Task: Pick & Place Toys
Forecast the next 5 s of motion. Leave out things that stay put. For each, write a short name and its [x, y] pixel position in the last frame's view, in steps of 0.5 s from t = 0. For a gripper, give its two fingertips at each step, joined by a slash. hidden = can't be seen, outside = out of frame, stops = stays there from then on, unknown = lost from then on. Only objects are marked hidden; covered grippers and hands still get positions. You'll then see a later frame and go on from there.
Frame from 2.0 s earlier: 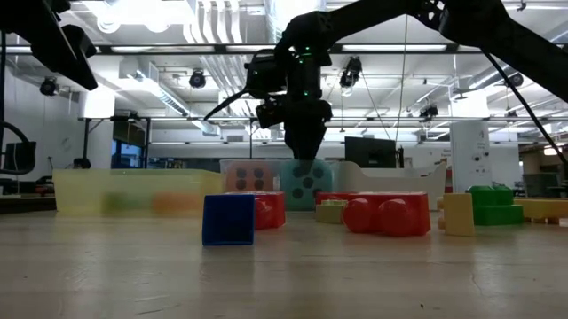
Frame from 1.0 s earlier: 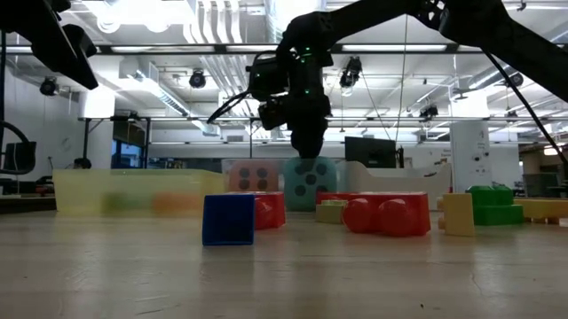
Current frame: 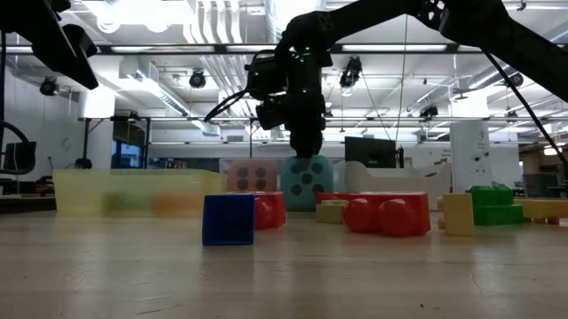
robot's right gripper: [301, 171]/[304, 180] [300, 170]/[303, 178] [294, 157]/[302, 165] [300, 135]/[311, 145] [306, 97]/[312, 107] [326, 71]/[329, 76] [340, 47]/[350, 55] [386, 108]/[387, 112] [376, 140]/[386, 154] [390, 160]/[394, 168] [384, 166]/[390, 179]

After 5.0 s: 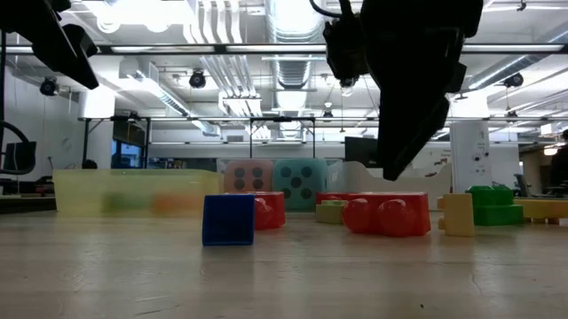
red toy block: [387, 214] [387, 214] [385, 212] [383, 209] [380, 206] [294, 152] [271, 95] [248, 38] [245, 33] [245, 34] [221, 59]
robot's left gripper: [98, 88]/[75, 64] [98, 88]/[75, 64] [98, 88]/[75, 64] [98, 88]/[74, 66] [99, 88]/[75, 65] [161, 64]/[165, 26] [219, 57]/[233, 6] [238, 63]/[253, 10] [245, 59]/[257, 14] [248, 48]/[253, 26] [242, 54]/[247, 32]
robot's right gripper: [384, 166]/[390, 179] [384, 185]/[400, 194] [400, 226]/[408, 224] [386, 218]/[390, 216] [394, 216]/[396, 215] [299, 159]/[305, 162] [252, 70]/[264, 71] [248, 51]/[261, 51] [244, 44]/[257, 45] [243, 45]/[257, 45] [229, 42]/[258, 48]

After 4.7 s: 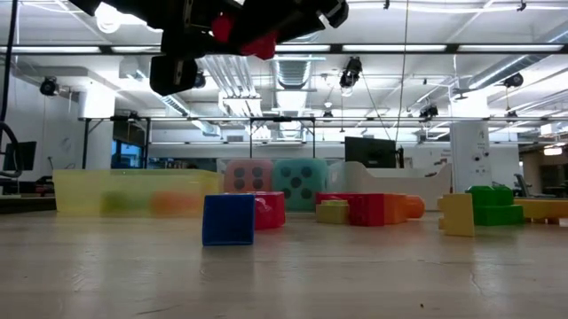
red toy block: [245, 35] [206, 76] [167, 117] [141, 149] [132, 162] [127, 164] [117, 171] [99, 184] [87, 190] stops
robot's left gripper: [247, 48]/[252, 26] [223, 60]/[228, 42] [158, 124]/[168, 119] [132, 160]/[142, 161] [125, 171]/[135, 173] [123, 172]/[133, 174] [114, 176]/[124, 179] [96, 188]/[107, 191] [84, 193]/[108, 200] [91, 179]/[117, 188] [94, 138]/[115, 143]
robot's right gripper: [234, 42]/[255, 47] [231, 47]/[263, 54] [242, 66]/[272, 68] stops

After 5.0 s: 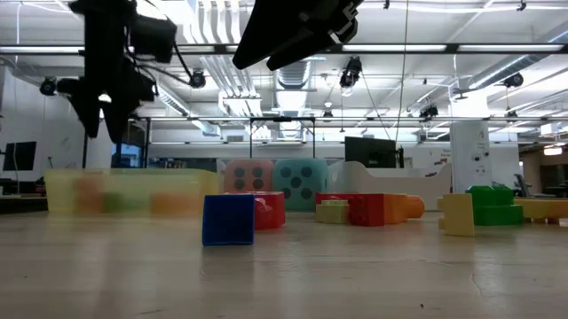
white toy block: hidden hidden hidden hidden hidden hidden hidden hidden hidden [75, 79] [134, 125]
robot's left gripper: [94, 138]/[115, 143] [71, 117]/[82, 106] [25, 100]/outside outside outside outside outside outside outside [79, 107]/[67, 92] [148, 143]/[158, 139]
robot's right gripper: [240, 63]/[270, 66] [252, 72]/[277, 75] [340, 83]/[344, 95] [410, 97]/[387, 112] [402, 75]/[381, 99] [395, 62]/[376, 90] [392, 59]/[374, 87] [391, 57]/[373, 87] [391, 57]/[372, 86] [387, 52]/[369, 83] [387, 52]/[369, 83]

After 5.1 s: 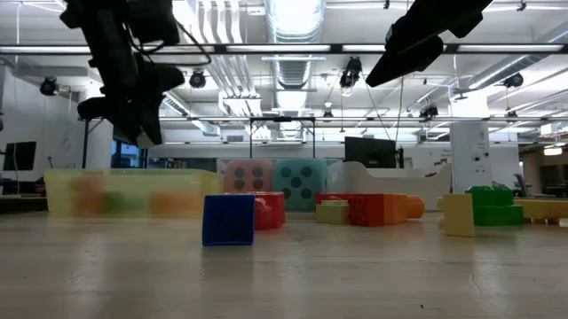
white toy block: [146, 134] [138, 148] [122, 174] [120, 186] [121, 194] [122, 199] stops
robot's left gripper: [144, 148]/[154, 144] [135, 158]/[146, 157] [116, 178]/[127, 180] [112, 186]/[123, 188] [110, 202]/[120, 205] [110, 202]/[121, 206] [108, 187]/[129, 194] [121, 146]/[137, 146] [78, 109]/[59, 83] [58, 102]/[26, 70] [61, 119]/outside
robot's right gripper: [387, 52]/[369, 83] [387, 52]/[370, 83] [387, 52]/[369, 83] [387, 52]/[369, 83] [387, 52]/[369, 83] [387, 52]/[369, 83] [387, 52]/[369, 83] [387, 52]/[369, 83] [356, 29]/[352, 67] [398, 13]/[384, 74] [450, 106]/[420, 129]

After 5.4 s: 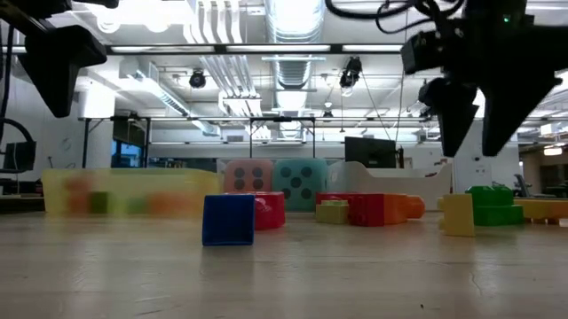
green toy block: [493, 206] [493, 206] [492, 204] [481, 188] [406, 76] hidden hidden hidden [290, 0] stops
robot's left gripper: [65, 117]/outside [95, 114]/[41, 94] [134, 100]/[107, 81] [159, 87]/[171, 53] outside outside outside [266, 0]/outside [269, 13]/outside [279, 8]/outside [280, 5]/outside
robot's right gripper: [488, 158]/[451, 159] [515, 217]/[466, 201] [510, 225]/[484, 217] [492, 208]/[477, 204] [403, 86]/[399, 86] [333, 8]/[335, 7] outside [287, 9]/[291, 8] [279, 1]/[284, 1] stops

